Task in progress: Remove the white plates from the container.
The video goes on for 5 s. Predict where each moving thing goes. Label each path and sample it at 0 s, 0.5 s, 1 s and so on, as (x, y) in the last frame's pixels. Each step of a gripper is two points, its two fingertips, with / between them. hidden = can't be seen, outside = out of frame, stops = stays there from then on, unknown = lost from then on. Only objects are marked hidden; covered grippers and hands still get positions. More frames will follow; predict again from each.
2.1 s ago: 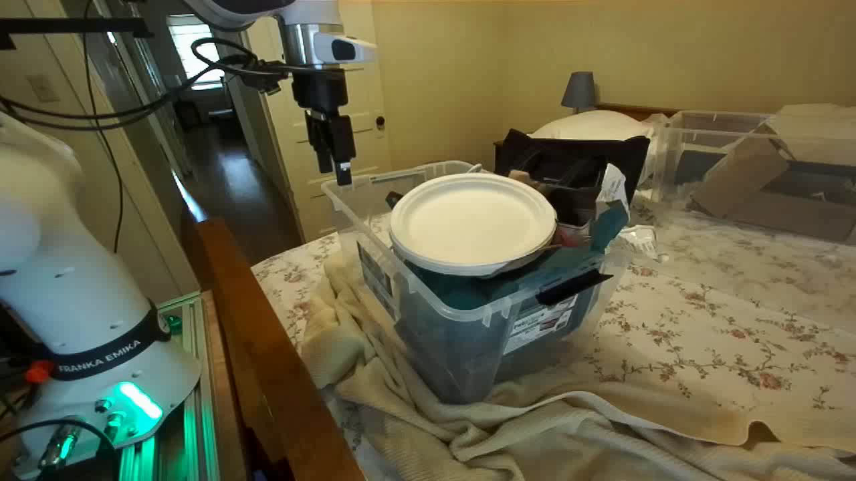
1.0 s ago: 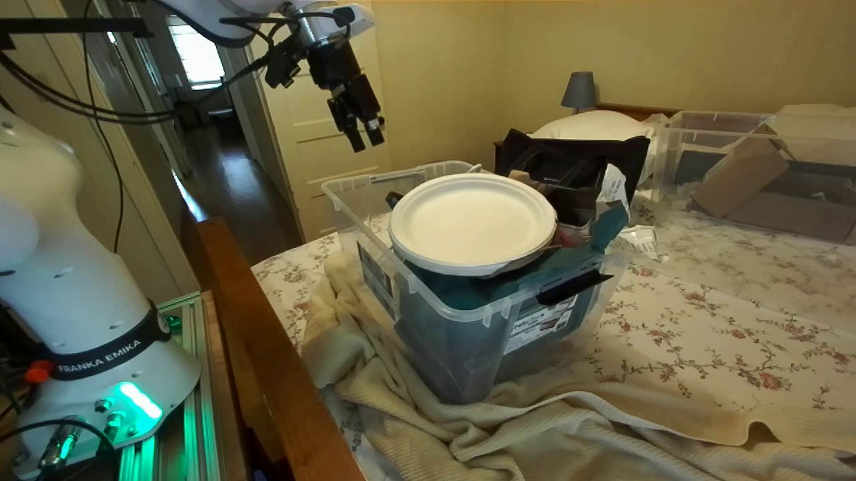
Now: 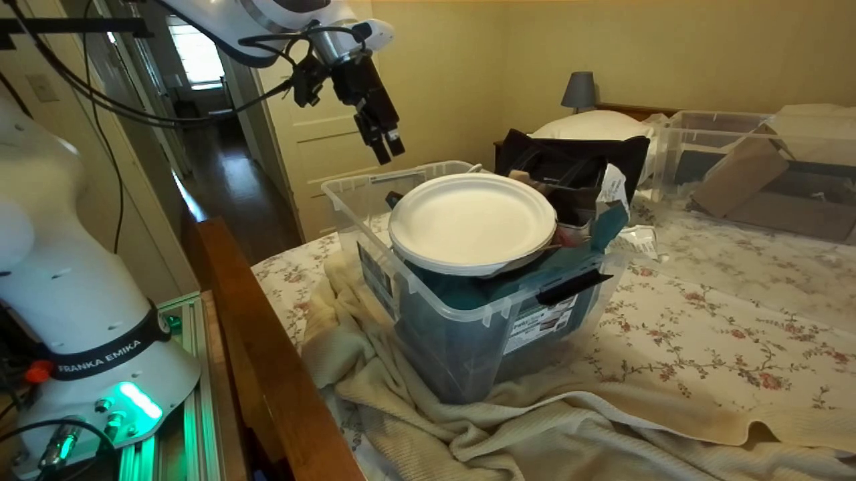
stack of white plates: (473, 223) (473, 223) (473, 223) (477, 228) (474, 222) (478, 214) (488, 209) (497, 207) (500, 217) (495, 223) (496, 223)
gripper: (400, 153)/(388, 162) (417, 165)/(406, 173) (435, 175)/(427, 184) (438, 184)/(436, 190) (440, 183)/(440, 185) (439, 161)/(439, 163) (440, 146)/(439, 150) (458, 165)/(457, 167) (464, 177)/(461, 181) (471, 186)/(461, 195) (470, 193)/(466, 197)

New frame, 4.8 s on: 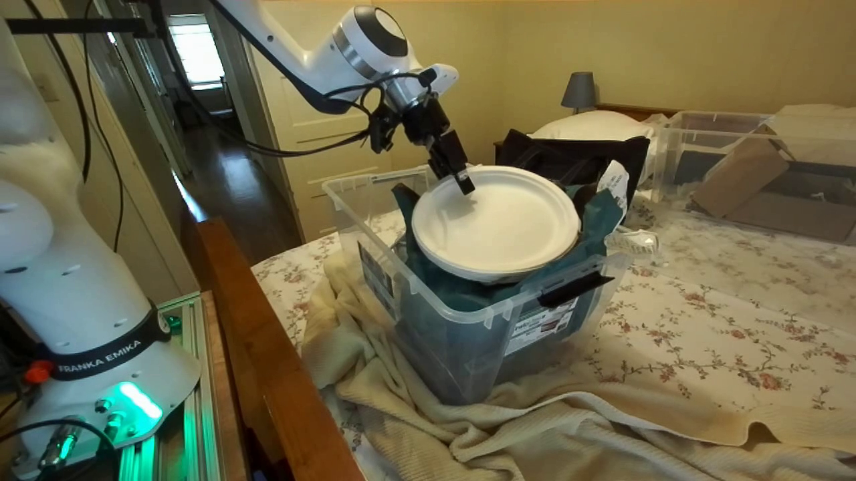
stack of white plates: (496, 223) (493, 221) (469, 183) (478, 165) (486, 148) (508, 142) (590, 187) (655, 239) (710, 298) (708, 343) (720, 406)
gripper: (471, 190)/(464, 197) (470, 192)/(467, 194) (443, 156)/(442, 160) (425, 118)/(425, 124) (460, 107)/(460, 115) (459, 113)/(459, 120) (525, 142)/(524, 149) (590, 164)/(586, 171) (634, 211)/(629, 216) (634, 235)/(629, 239) (671, 314)/(664, 314)

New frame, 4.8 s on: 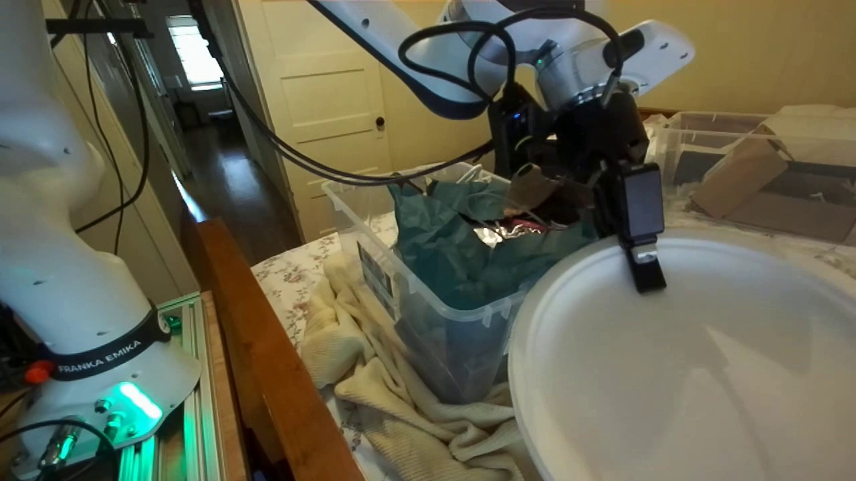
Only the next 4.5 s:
stack of white plates: (713, 391) (732, 427) (735, 449) (735, 464) (741, 473) (743, 475) (687, 469) (671, 470) stops
gripper: (655, 286)/(649, 287) (695, 337)/(686, 336) (722, 375)/(712, 369) (719, 414)/(710, 405) (734, 431)/(725, 420) (770, 444)/(731, 404) (787, 430)/(729, 376) (799, 398)/(739, 347) (746, 334)/(705, 294) (653, 293)/(641, 262)

